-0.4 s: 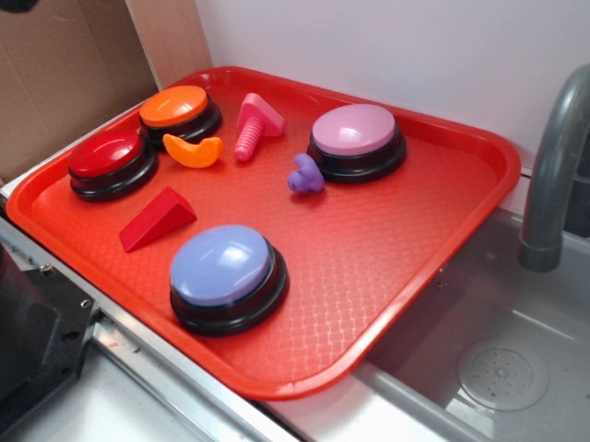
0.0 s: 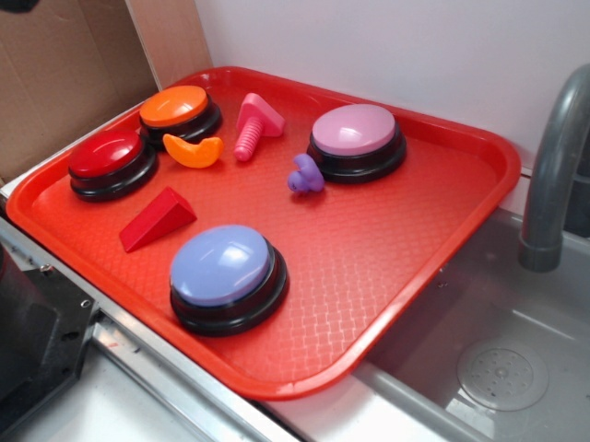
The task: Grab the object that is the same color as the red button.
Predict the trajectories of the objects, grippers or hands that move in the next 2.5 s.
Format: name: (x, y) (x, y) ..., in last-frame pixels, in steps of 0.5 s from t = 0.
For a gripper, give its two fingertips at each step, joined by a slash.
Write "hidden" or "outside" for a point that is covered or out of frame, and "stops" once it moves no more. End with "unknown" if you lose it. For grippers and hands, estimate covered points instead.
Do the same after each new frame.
robot's right gripper: outside/(28, 18) (45, 56)/(89, 74) (93, 111)/(133, 133) (139, 163)/(173, 191) (161, 202)/(192, 228) (166, 209)/(192, 230)

